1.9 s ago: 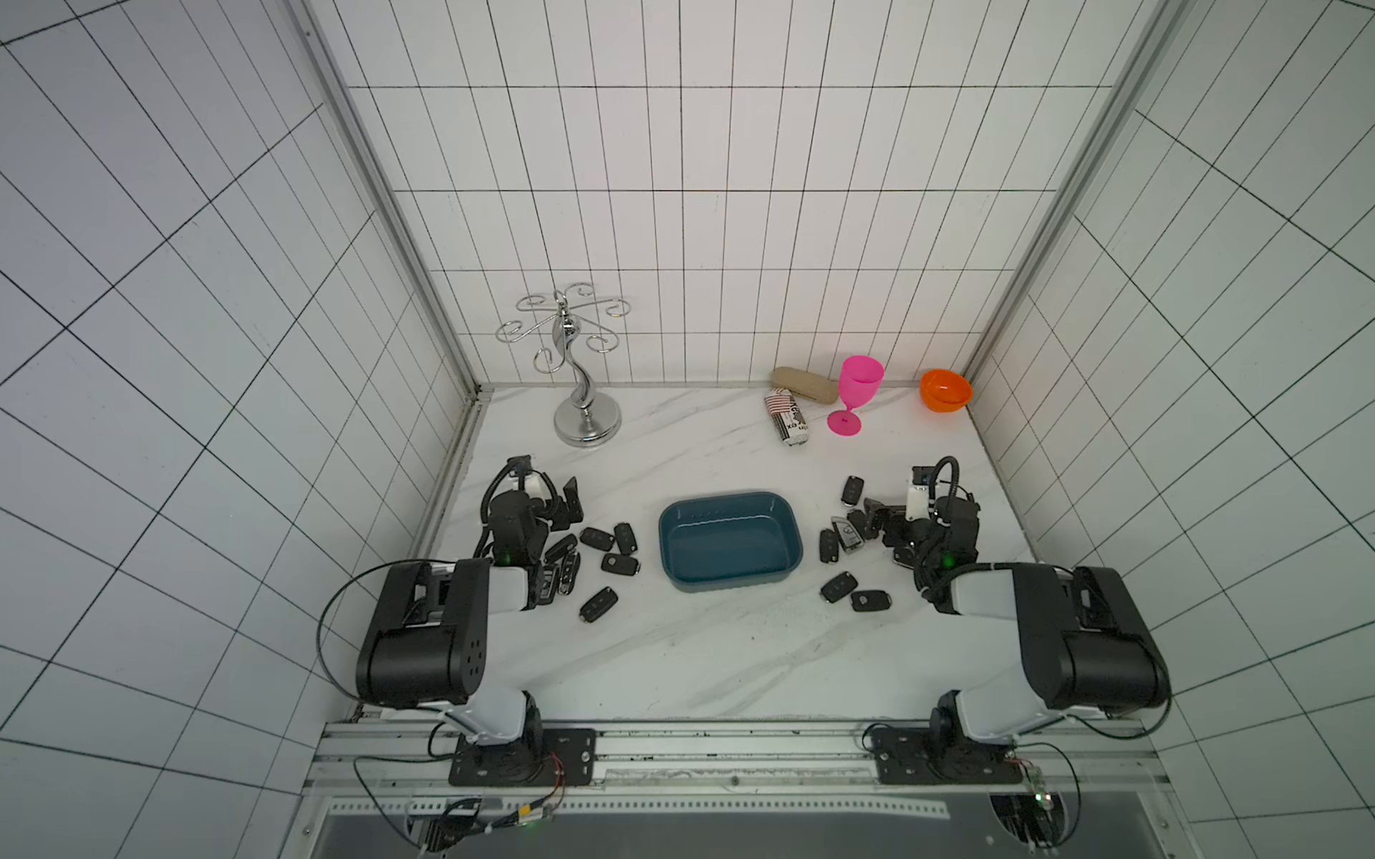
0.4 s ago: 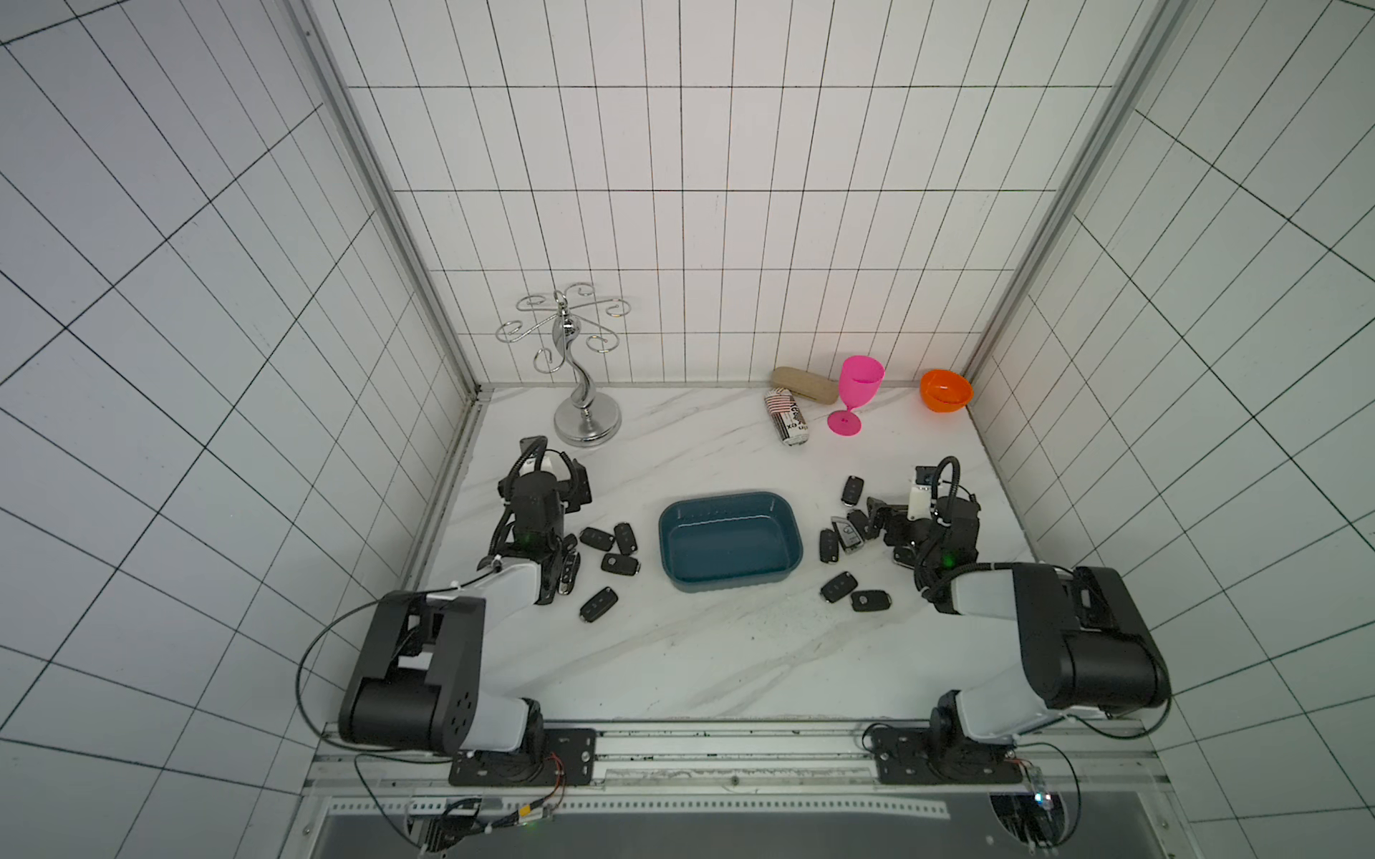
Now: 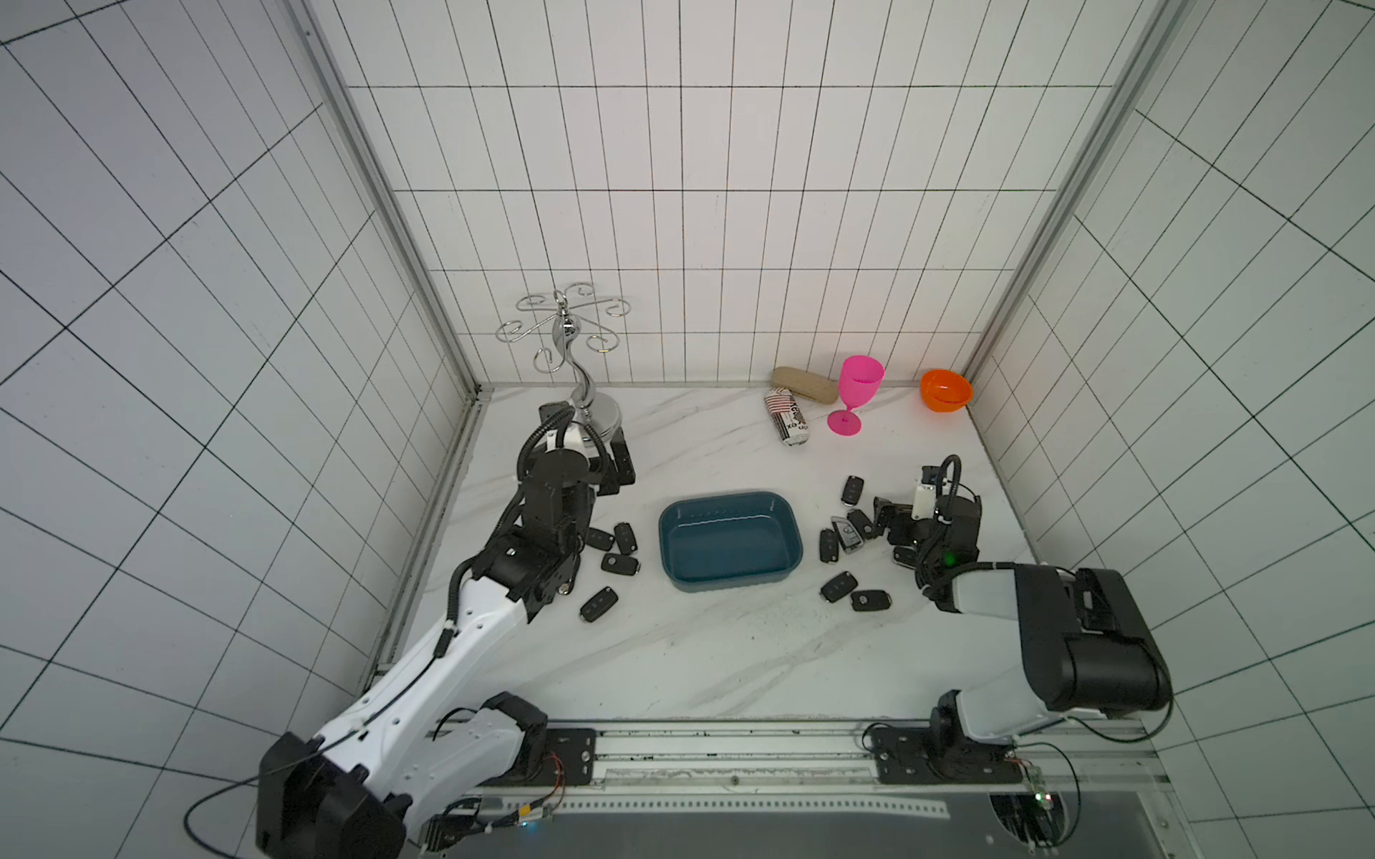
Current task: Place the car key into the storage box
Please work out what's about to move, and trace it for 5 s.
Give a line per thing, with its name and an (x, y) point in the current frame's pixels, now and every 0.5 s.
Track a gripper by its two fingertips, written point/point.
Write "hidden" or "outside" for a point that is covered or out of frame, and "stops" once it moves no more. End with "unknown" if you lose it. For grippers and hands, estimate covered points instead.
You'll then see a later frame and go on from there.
robot's left gripper: (556, 439)/(616, 430) (565, 482)/(621, 480) (543, 510)/(587, 502) (535, 532)/(577, 517) (544, 548)/(585, 536) (544, 557)/(584, 547) (548, 556)/(571, 550) (559, 555)/(564, 554) (561, 535)/(567, 534) (649, 510)/(655, 510) (704, 546)/(709, 547)
robot's right gripper: (877, 499)/(926, 503) (890, 456)/(939, 468) (821, 486)/(871, 491) (804, 529)/(856, 524) (805, 536)/(856, 531) (802, 538)/(853, 533) (802, 541)/(853, 535) (814, 537)/(868, 532) (825, 545)/(878, 545) (865, 547)/(910, 561) (877, 565)/(918, 587)

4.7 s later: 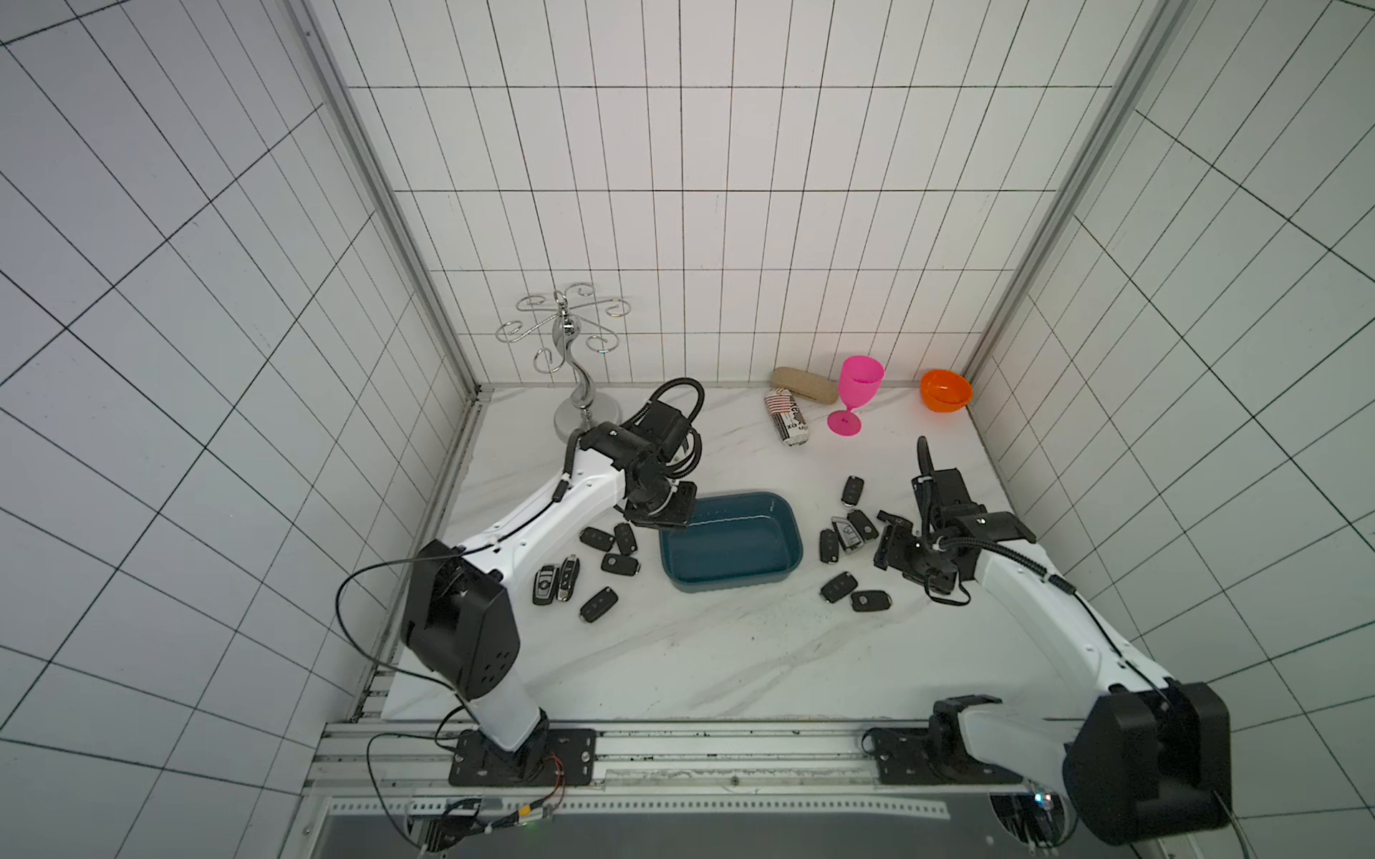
black car key: (870, 601) (870, 601) (870, 601) (871, 600) (872, 599) (870, 598) (868, 598) (854, 585) (823, 567) (767, 567) (751, 558)
robot's left gripper: (679, 524)/(685, 525) (712, 544)/(717, 545) (710, 553)/(720, 555) (695, 550)/(737, 559) (697, 499)/(745, 505) (671, 474)/(725, 474) (664, 482)/(717, 482) (634, 485)/(686, 482) (582, 506)/(628, 485) (579, 507)/(626, 487) (572, 512)/(620, 492)
robot's right gripper: (877, 558)/(915, 574) (874, 571)/(917, 595) (870, 590)/(911, 616) (874, 589)/(913, 623) (877, 590)/(907, 622) (869, 587)/(896, 619) (869, 595)/(874, 601) (876, 583)/(883, 590) (814, 548)/(822, 550) (761, 556)/(769, 556) (744, 551)/(753, 552)

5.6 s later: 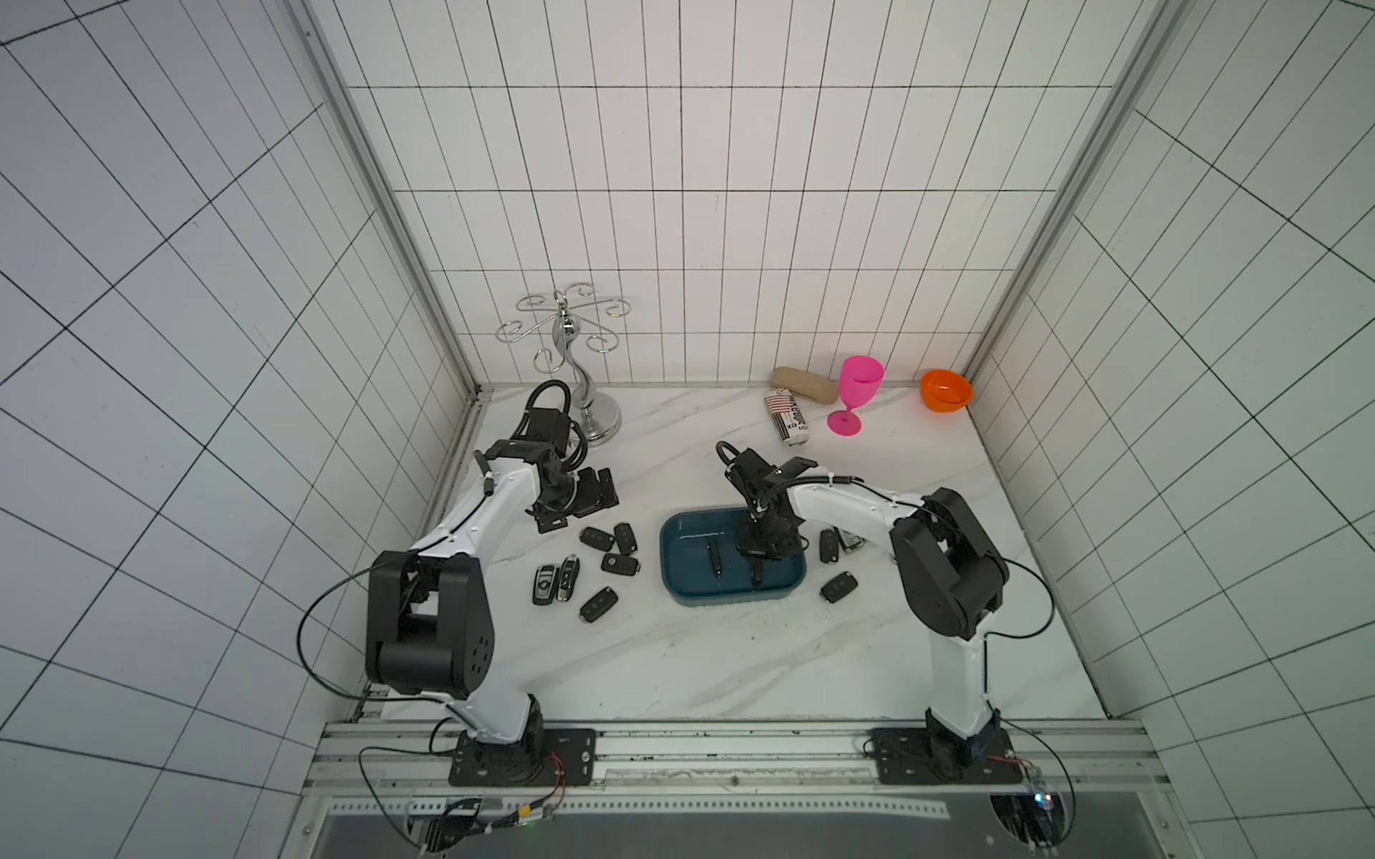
black car key: (597, 539) (597, 539) (597, 539) (597, 539) (597, 539) (597, 539) (597, 539) (597, 538) (616, 496) (675, 492) (726, 533)
robot's left gripper: (570, 520)/(617, 502) (560, 516)/(607, 496) (542, 490)/(593, 471) (538, 507)/(588, 491) (558, 534)/(599, 508) (574, 541)/(606, 507) (581, 546)/(606, 516) (593, 538)/(601, 529) (591, 488)/(602, 480) (687, 489)/(701, 488) (728, 525)/(742, 527)
robot's right gripper: (749, 558)/(758, 559) (735, 553)/(767, 555) (733, 510)/(783, 497) (869, 509)/(938, 503) (889, 517)/(958, 520) (878, 530)/(943, 533) (878, 535)/(943, 541) (878, 537)/(943, 543) (877, 541)/(941, 548) (893, 550)/(950, 575) (884, 554)/(935, 584)

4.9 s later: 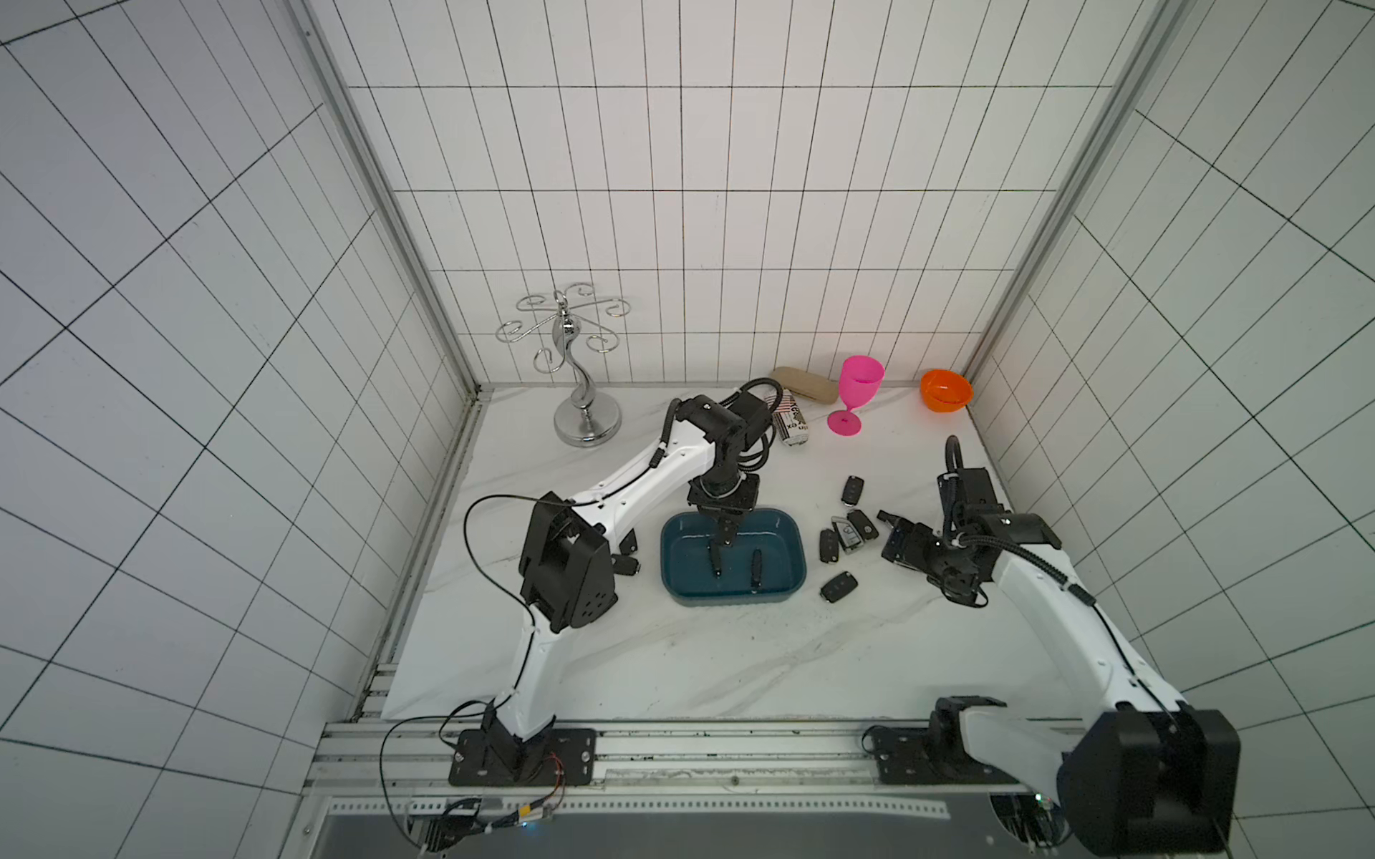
slim black car key: (715, 558) (715, 558) (700, 558) (687, 556) (675, 554) stops
black car key: (726, 528) (724, 550) (726, 560) (712, 560) (698, 560) stops
robot's left gripper: (726, 519)/(739, 521) (726, 543)/(739, 546) (728, 552)/(741, 554) (715, 556)/(727, 559) (687, 551)/(719, 555) (689, 546)/(738, 550) (653, 488)/(706, 484) (567, 518)/(618, 506) (571, 520)/(622, 507) stops
robot's right gripper: (884, 552)/(936, 582) (882, 557)/(932, 588) (880, 559)/(931, 589) (877, 568)/(927, 600) (852, 578)/(901, 611) (829, 567)/(877, 597) (827, 574)/(867, 597) (834, 580)/(865, 597) (833, 586)/(855, 597) (829, 592)/(847, 601) (840, 556)/(861, 561)

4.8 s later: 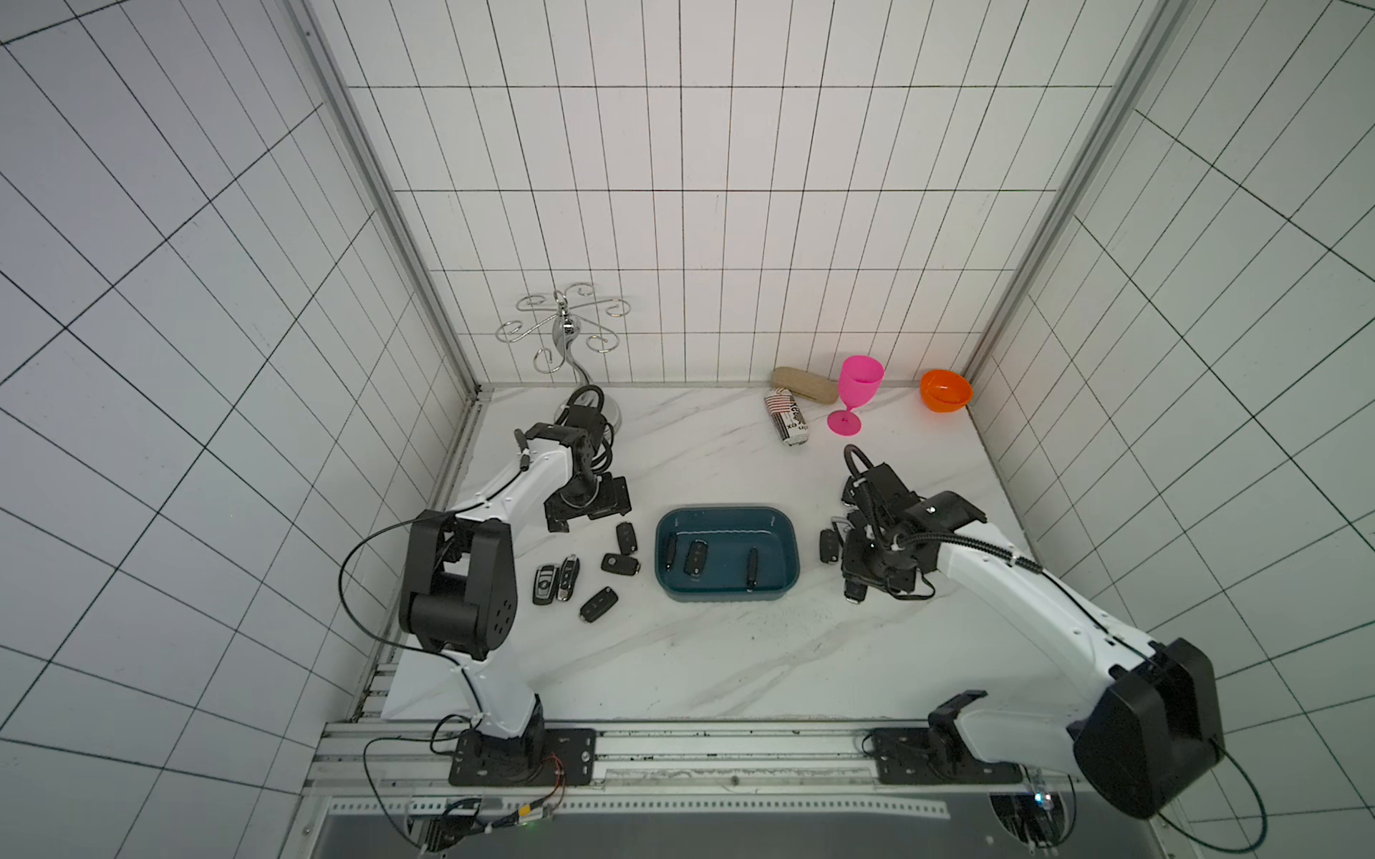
black car key: (857, 586) (796, 567) (745, 558) (730, 559) (728, 560) (717, 557) stops
black car key: (625, 537) (625, 537) (625, 537) (625, 537) (625, 537) (625, 537) (625, 539) (618, 546) (620, 542) (641, 495) (708, 514)
robot's left gripper: (571, 527)/(622, 513) (574, 530)/(624, 515) (576, 529)/(626, 514) (576, 529)/(625, 513) (583, 538)/(630, 524) (601, 540)/(645, 528) (605, 542)/(642, 532) (611, 540)/(628, 535) (613, 536)/(626, 532) (626, 477)/(641, 473) (712, 502)/(726, 502)
robot's right gripper: (846, 574)/(866, 581) (789, 544)/(809, 545) (730, 549)/(749, 546) (714, 550)/(732, 547) (715, 553)/(733, 551) (707, 554)/(740, 549) (705, 528)/(741, 525) (773, 516)/(811, 517) (845, 544)/(885, 554) (866, 554)/(905, 570) (872, 555)/(908, 575)

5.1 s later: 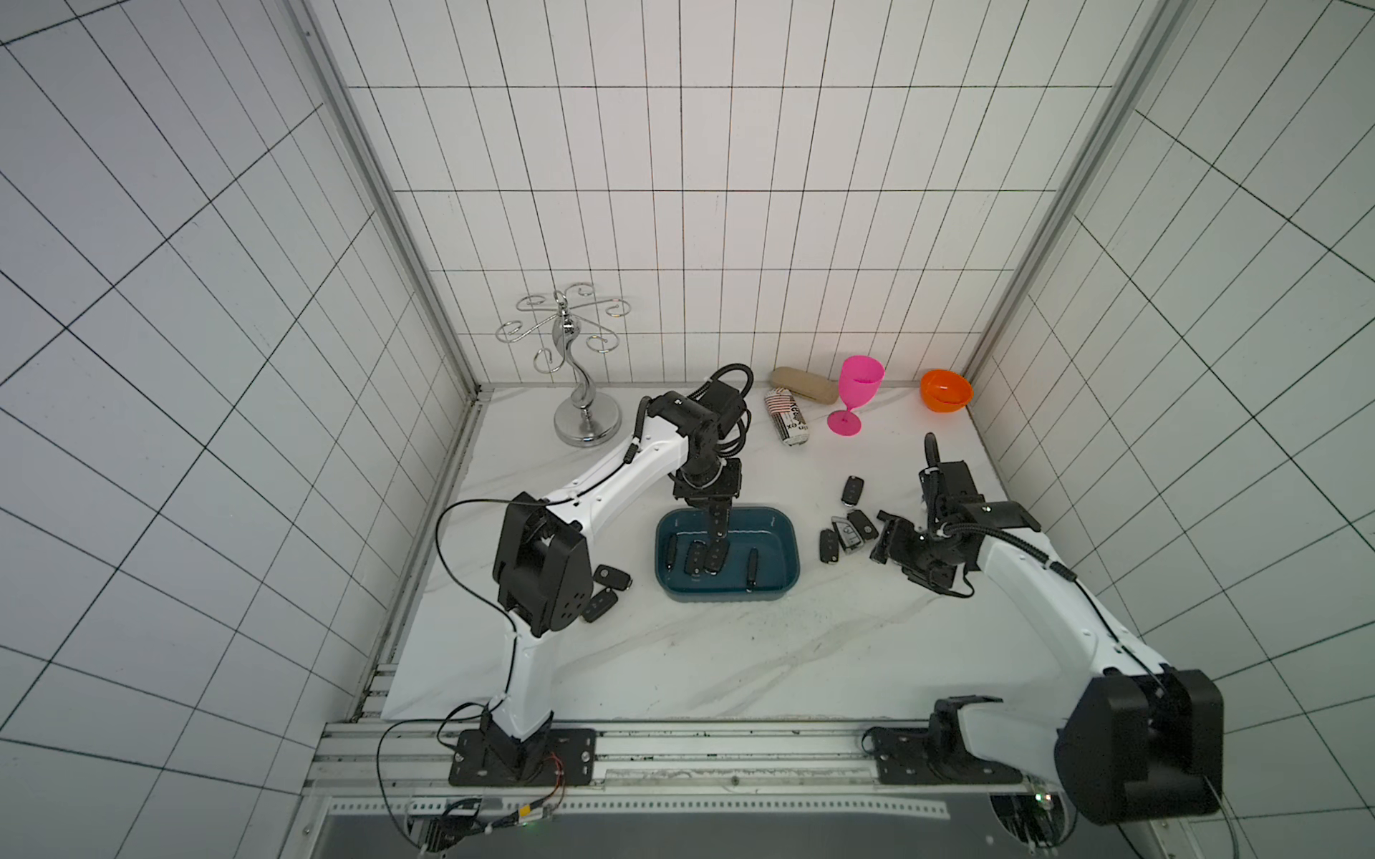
black car key: (718, 518) (752, 539) (762, 550) (771, 555) stops
robot's left gripper: (716, 507)/(731, 506) (749, 529)/(763, 529) (763, 538)/(777, 538) (769, 544)/(788, 544) (763, 545)/(792, 545) (756, 535)/(790, 536) (731, 493)/(765, 491) (721, 496)/(755, 493) (719, 495)/(753, 492) (716, 491)/(750, 487) (704, 498)/(749, 494)
robot's right gripper: (872, 556)/(908, 576) (880, 560)/(917, 584) (893, 550)/(925, 582) (904, 550)/(932, 586) (906, 534)/(927, 572) (901, 524)/(918, 561) (900, 524)/(917, 561) (899, 538)/(922, 574) (894, 549)/(931, 583) stops

